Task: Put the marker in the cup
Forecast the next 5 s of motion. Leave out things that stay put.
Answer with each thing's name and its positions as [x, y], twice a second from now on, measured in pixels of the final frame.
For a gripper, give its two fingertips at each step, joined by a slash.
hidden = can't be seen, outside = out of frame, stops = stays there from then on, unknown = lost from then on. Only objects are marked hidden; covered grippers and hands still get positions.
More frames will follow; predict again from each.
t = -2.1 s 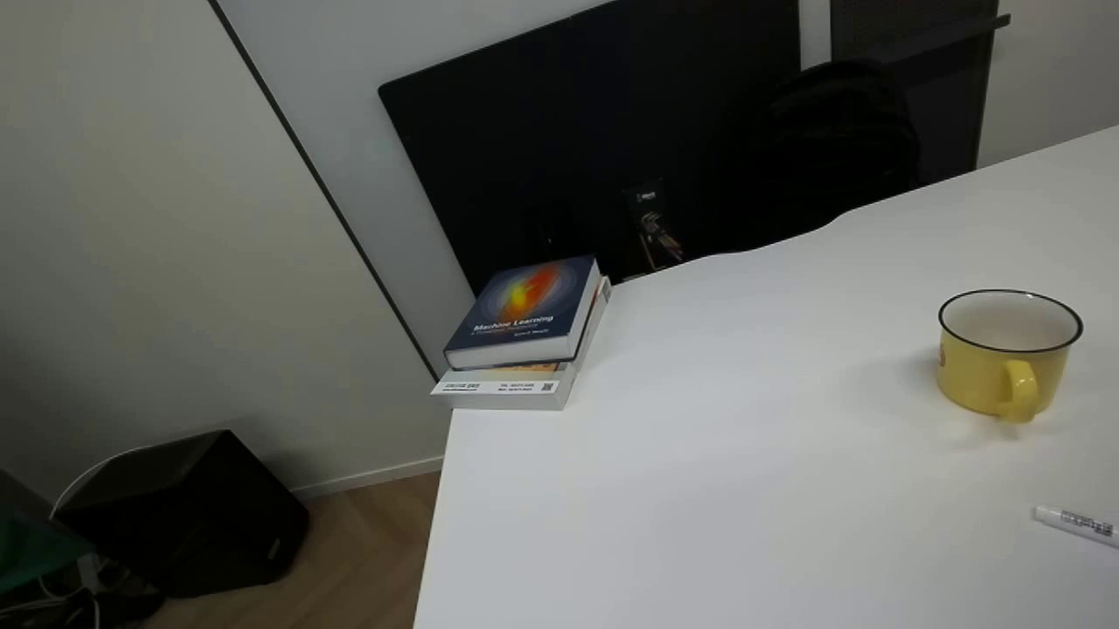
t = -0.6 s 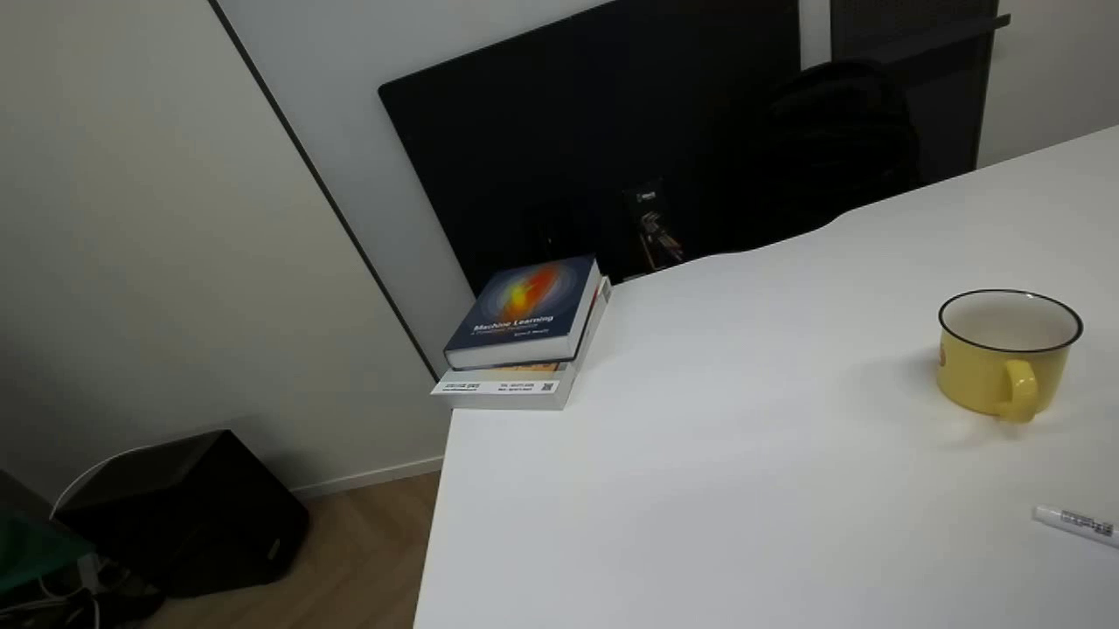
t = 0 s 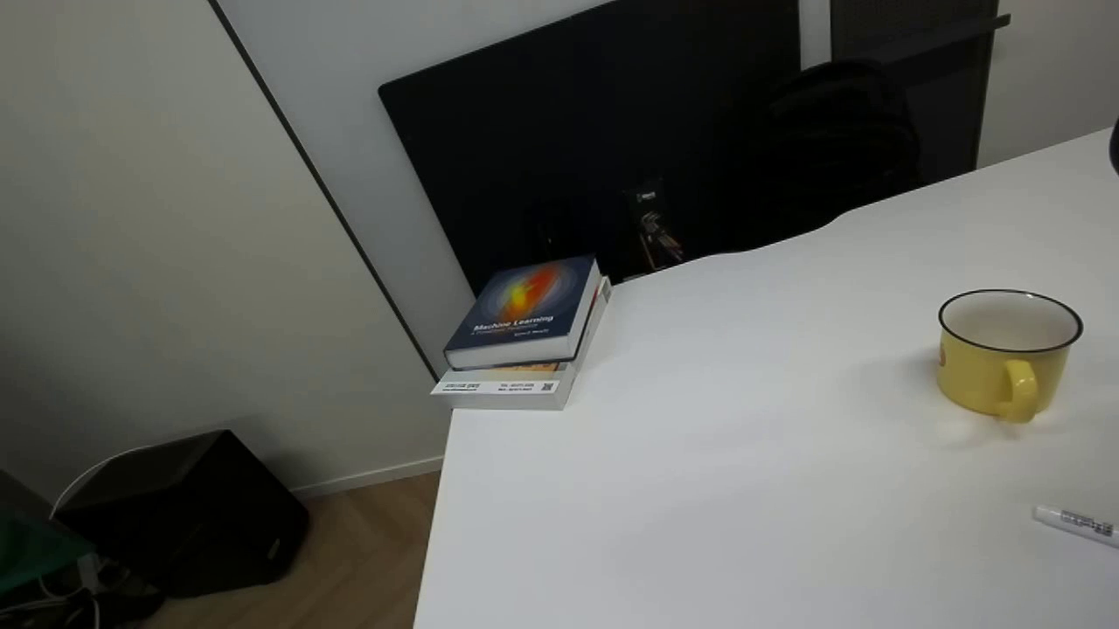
white marker with blue cap: [1098, 531] [1098, 531] [1098, 531] [1098, 531] [1101, 522] [1109, 491] [1112, 446] [1116, 401] [1117, 349] [1117, 296] [1117, 267]

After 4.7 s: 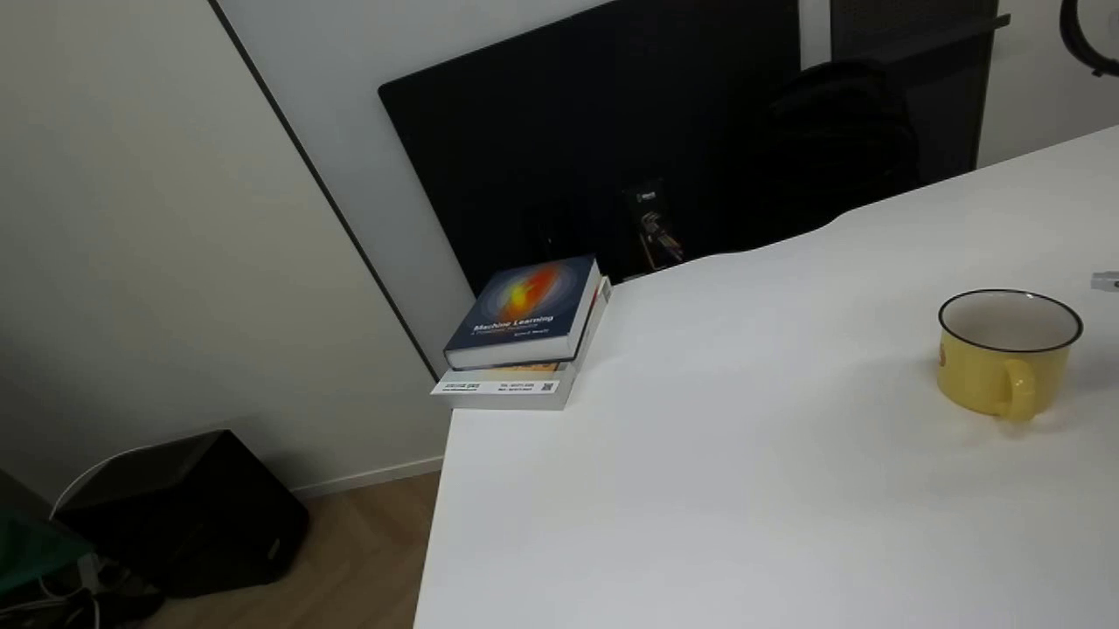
white marker with blue cap: [1117, 281] [1117, 259] [1117, 241] [1112, 237] [1106, 238] [1102, 238] [1102, 238] [1101, 237] [1098, 233] [1094, 229] [1088, 235]

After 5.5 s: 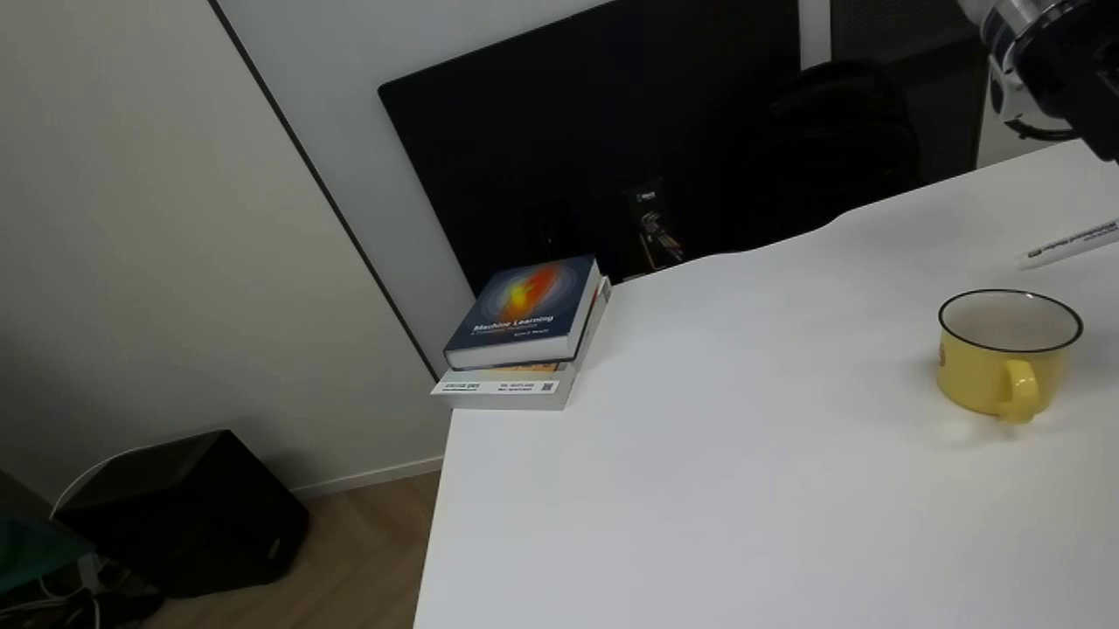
white marker with blue cap: [1082, 241] [1081, 266] [1082, 292] [1085, 309] [1089, 316] [1090, 315] [1075, 315] [1046, 332] [1018, 349] [1003, 351] [1002, 351]
black two-finger gripper: outside outside outside outside outside outside outside outside [1103, 292]/[1117, 276] [1056, 274]/[1117, 261] [987, 215]/[1064, 208]

